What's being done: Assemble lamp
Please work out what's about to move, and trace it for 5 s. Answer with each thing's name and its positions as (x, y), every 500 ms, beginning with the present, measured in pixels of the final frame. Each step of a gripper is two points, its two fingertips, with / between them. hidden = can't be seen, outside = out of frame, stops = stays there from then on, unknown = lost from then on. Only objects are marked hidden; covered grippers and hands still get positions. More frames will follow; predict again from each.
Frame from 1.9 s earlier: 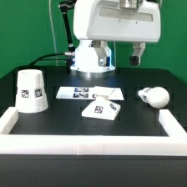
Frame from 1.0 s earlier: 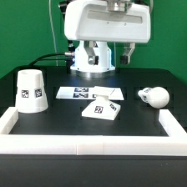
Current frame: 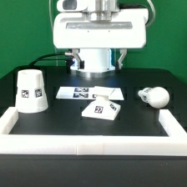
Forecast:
white lamp base: (102, 106) (102, 106) (102, 106) (102, 106) (102, 106) (103, 106) (103, 106) (104, 107) (114, 115) (118, 118) (125, 122)
gripper: (84, 68)/(115, 69) (87, 73)/(114, 73) (87, 80)/(113, 81) (89, 86)/(115, 88) (91, 93)/(117, 95) (90, 93)/(116, 95) (93, 94)/(113, 95) (94, 94)/(114, 95) (101, 102)/(124, 102) (105, 106)/(129, 105) (111, 110)/(136, 109)

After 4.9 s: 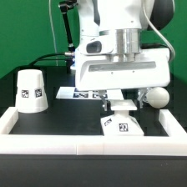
white lamp base: (122, 121) (137, 126) (147, 127) (151, 128) stops
gripper: (107, 109)/(132, 107) (126, 115)/(151, 113) (141, 117)/(166, 115) (139, 118)/(168, 115) (132, 98)/(163, 96) (131, 93)/(161, 90) (137, 87)/(165, 85) (146, 85)/(171, 82) (150, 85)/(171, 82) (152, 86)/(170, 82) (153, 88)/(170, 84)

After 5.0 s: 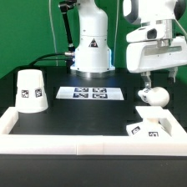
white lamp bulb: (155, 97) (155, 97) (155, 97) (155, 97) (155, 97) (151, 96) (150, 96) (151, 96) (150, 96) (146, 82) (138, 70)
gripper: (153, 88)/(170, 84) (154, 88)/(172, 83) (147, 88)/(164, 82) (145, 87)/(164, 82) (141, 91)/(160, 86) (143, 94)/(162, 90) (141, 99)/(160, 94) (142, 102)/(160, 97) (143, 102)/(158, 98) (138, 88)/(154, 82) (131, 77)/(148, 72)

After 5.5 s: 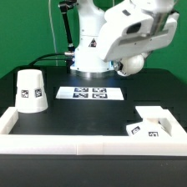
white lamp base: (151, 128) (151, 128) (151, 128) (151, 128) (151, 128) (151, 128) (151, 128) (151, 128) (151, 128) (149, 127) (145, 127)
white lamp bulb: (130, 65) (127, 70) (123, 67) (130, 65) (132, 66) (135, 70) (139, 73) (145, 76) (150, 79) (152, 85) (148, 88)
gripper: (120, 70)/(139, 64) (118, 72)/(136, 68) (113, 66)/(132, 64) (115, 66)/(134, 64) (121, 66)/(141, 64) (120, 67)/(140, 68) (124, 70)/(145, 72) (138, 69)/(160, 70) (142, 74)/(163, 74) (141, 82)/(162, 82) (138, 85)/(159, 85)

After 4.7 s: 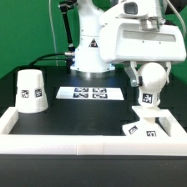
white lamp base: (147, 127) (143, 127) (138, 127) (139, 127) (138, 127) (137, 127) (136, 127) (136, 127) (136, 127) (136, 127) (139, 127)
white lamp bulb: (151, 88) (146, 88) (143, 88) (142, 88) (141, 88) (139, 88) (141, 88) (142, 88) (141, 87) (139, 87) (141, 88)
gripper: (140, 85)/(161, 85) (136, 84)/(157, 86) (132, 83)/(153, 87) (129, 83)/(154, 87) (127, 66)/(153, 71) (125, 64)/(153, 68) (131, 74)/(159, 72) (128, 80)/(155, 76) (126, 82)/(153, 77) (128, 81)/(151, 78) (127, 81)/(154, 79)

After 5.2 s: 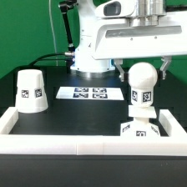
white lamp base: (141, 127) (147, 128) (153, 128) (153, 128) (153, 128) (153, 128) (153, 128) (153, 128) (153, 128) (151, 129) (150, 129)
white lamp bulb: (142, 88) (148, 88) (153, 87) (154, 88) (154, 89) (154, 89) (154, 89) (155, 89) (155, 89) (153, 89) (151, 89)
gripper: (128, 81)/(156, 79) (133, 80)/(162, 80) (140, 79)/(166, 80) (141, 79)/(168, 81) (137, 83)/(171, 82) (136, 84)/(170, 81) (142, 85)/(170, 80) (148, 86)/(163, 80) (156, 85)/(160, 80) (158, 85)/(153, 80) (162, 88)/(158, 84)

